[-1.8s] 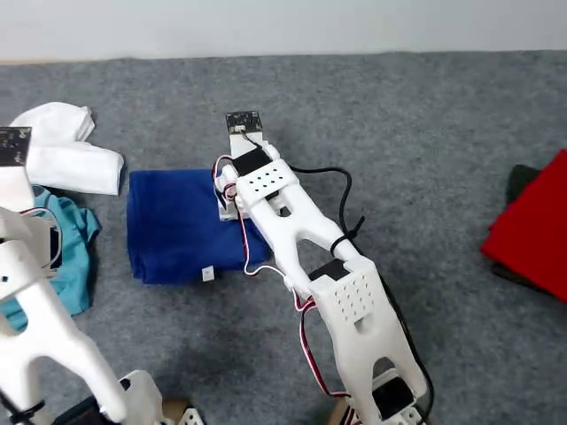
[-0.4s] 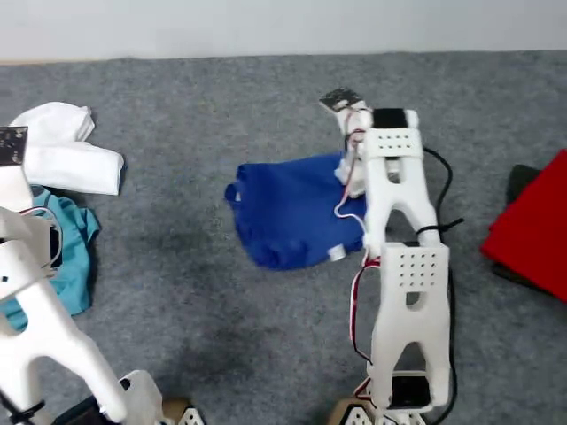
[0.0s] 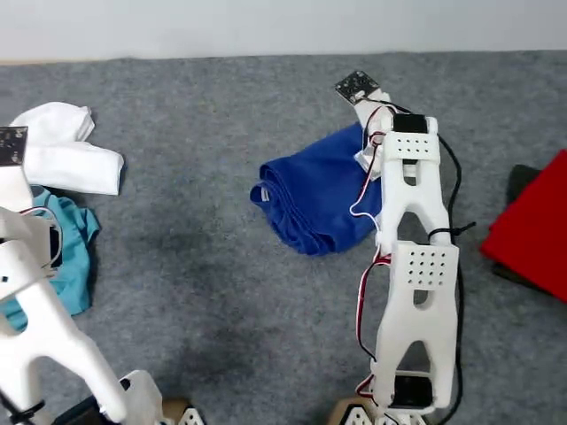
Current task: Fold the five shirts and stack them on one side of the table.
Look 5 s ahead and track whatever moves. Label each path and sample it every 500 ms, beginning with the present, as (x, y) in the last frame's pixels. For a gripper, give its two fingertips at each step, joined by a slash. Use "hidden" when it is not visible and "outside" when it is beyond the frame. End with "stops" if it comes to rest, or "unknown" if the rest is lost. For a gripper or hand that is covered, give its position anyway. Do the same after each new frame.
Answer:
left gripper: (43, 266)/(34, 264) (43, 266)/(34, 264) (43, 266)/(34, 264) (51, 263)/(42, 261) (59, 259)/(50, 258) (62, 258)/(53, 256) (56, 259)/(47, 257) (47, 263)/(38, 261) (44, 267)/(35, 266) (49, 272)/(41, 270) (55, 276)/(46, 274)
right gripper: (384, 168)/(393, 162) (374, 172)/(391, 159) (372, 163)/(395, 152) (363, 182)/(388, 169) (354, 201)/(381, 186) (357, 220)/(383, 200) (366, 228)/(390, 206) (358, 223)/(382, 207) (348, 218)/(374, 206) (337, 213)/(365, 201) (325, 208)/(356, 197)

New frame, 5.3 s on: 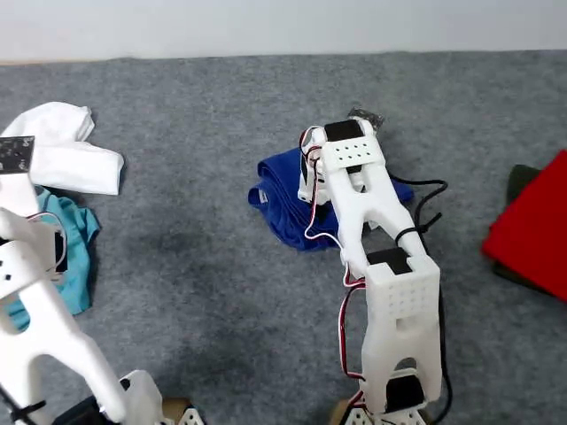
folded blue shirt: (330, 190) (330, 190) (330, 190) (327, 187) (335, 187) (362, 187) (418, 189) (474, 190) (513, 199) (540, 215) (563, 228)
left gripper: (55, 276)/(46, 274) (52, 274)/(43, 273) (52, 274)/(43, 273) (52, 274)/(43, 273) (52, 274)/(43, 273) (53, 275)/(44, 273) (54, 275)/(45, 274) (55, 276)/(46, 274) (57, 278)/(48, 277) (60, 282)/(51, 280) (67, 284)/(58, 282)
right gripper: (321, 215)/(354, 200) (318, 220)/(352, 204) (316, 218)/(342, 205) (326, 205)/(336, 203) (347, 195)/(357, 194) (385, 189)/(394, 187) (447, 187)/(456, 185) (509, 185)/(518, 182) outside outside outside

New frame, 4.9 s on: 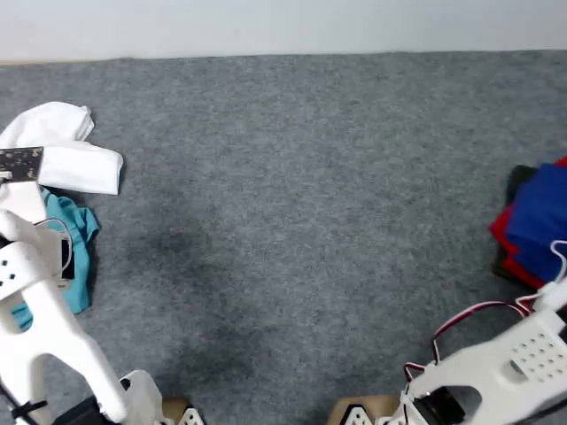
folded blue shirt: (563, 227) (563, 233) (563, 236) (559, 237) (555, 239) stops
left gripper: (62, 285)/(53, 283) (85, 277)/(76, 275) (85, 277)/(76, 275) (86, 278)/(77, 276) (86, 278)/(77, 276) (86, 278)/(77, 276) (86, 278)/(77, 276) (87, 279)/(78, 277) (88, 280)/(79, 278) (82, 273)/(72, 271) (59, 265)/(43, 264)
right gripper: outside outside outside (562, 252)/(565, 244) (562, 238)/(565, 229) (565, 231)/(565, 222) (565, 227)/(565, 218) (539, 216)/(558, 206) (524, 232)/(542, 220) (533, 211)/(550, 202) (510, 237)/(525, 231)

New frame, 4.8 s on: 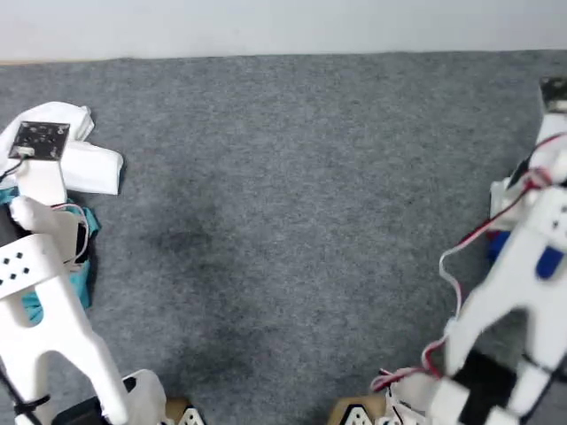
teal printed shirt: (40, 259) (40, 259) (40, 259) (41, 257) (56, 247) (124, 212) (276, 149) (158, 247) (138, 279) (130, 279) (113, 288)
left gripper: (73, 263)/(63, 260) (39, 268)/(14, 269) (69, 280)/(21, 275) (92, 282)/(49, 273) (108, 245)/(84, 245) (151, 180)/(134, 177) (217, 27)/(180, 27) (113, 188)/(101, 184) (88, 258)/(78, 254) (41, 259)/(15, 258) (0, 298)/(0, 301)
right gripper: (520, 218)/(537, 210) (495, 266)/(508, 262) (488, 290)/(498, 289) (492, 301)/(503, 301) (492, 304)/(502, 304) (491, 312)/(501, 310) (489, 315)/(500, 313) (489, 315)/(500, 313) (446, 299)/(457, 296) (400, 283)/(415, 277) (322, 266)/(346, 254)

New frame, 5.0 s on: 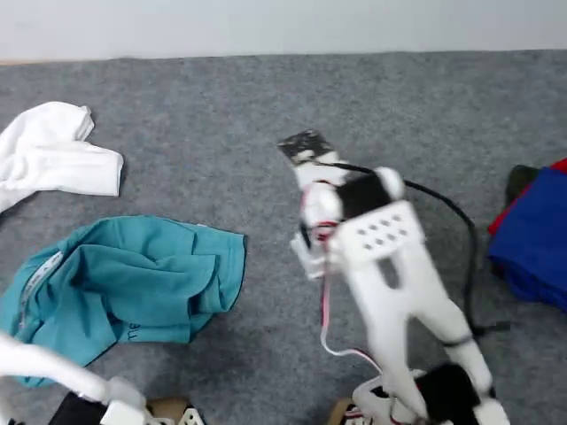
teal printed shirt: (113, 288) (113, 288) (113, 288) (113, 288) (113, 288) (113, 288) (113, 288) (116, 291) (128, 291) (139, 288) (157, 282)
left gripper: (0, 298)/(0, 301) outside outside outside outside outside outside (6, 324)/(0, 321) (56, 298)/(12, 294) (79, 296)/(34, 286) (100, 301)/(57, 286)
right gripper: (322, 266)/(346, 254) (232, 285)/(258, 266) (198, 295)/(224, 275) (168, 305)/(196, 286) (156, 309)/(182, 293) (162, 304)/(180, 292) (172, 294)/(181, 288) (198, 270)/(206, 267) (224, 255)/(232, 252) (240, 235)/(248, 233) (266, 223)/(274, 222)

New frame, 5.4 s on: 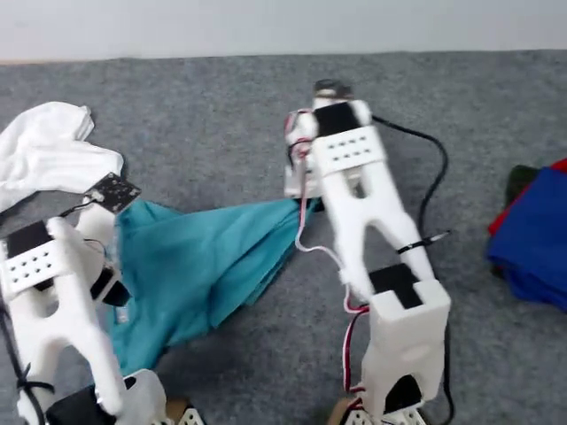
teal printed shirt: (190, 269) (252, 244) (279, 240) (301, 237) (299, 237) (297, 237) (297, 237) (297, 233) (299, 220) (278, 182) (266, 159)
left gripper: (125, 299)/(87, 277) (144, 289)/(110, 261) (182, 306)/(158, 271) (217, 323)/(203, 280) (240, 336)/(232, 292) (260, 347)/(256, 303) (265, 351)/(260, 310) (267, 330)/(265, 318) (245, 254)/(239, 245) (135, 144)/(136, 154) (69, 78)/(74, 99)
right gripper: (309, 203)/(317, 203) (375, 174)/(383, 176) (402, 173)/(409, 176) (423, 172)/(430, 176) (419, 171)/(426, 176) (416, 171)/(423, 175) (416, 171)/(423, 175) (416, 171)/(423, 175) (416, 158)/(423, 163) (425, 131)/(435, 135) (431, 115)/(441, 118)

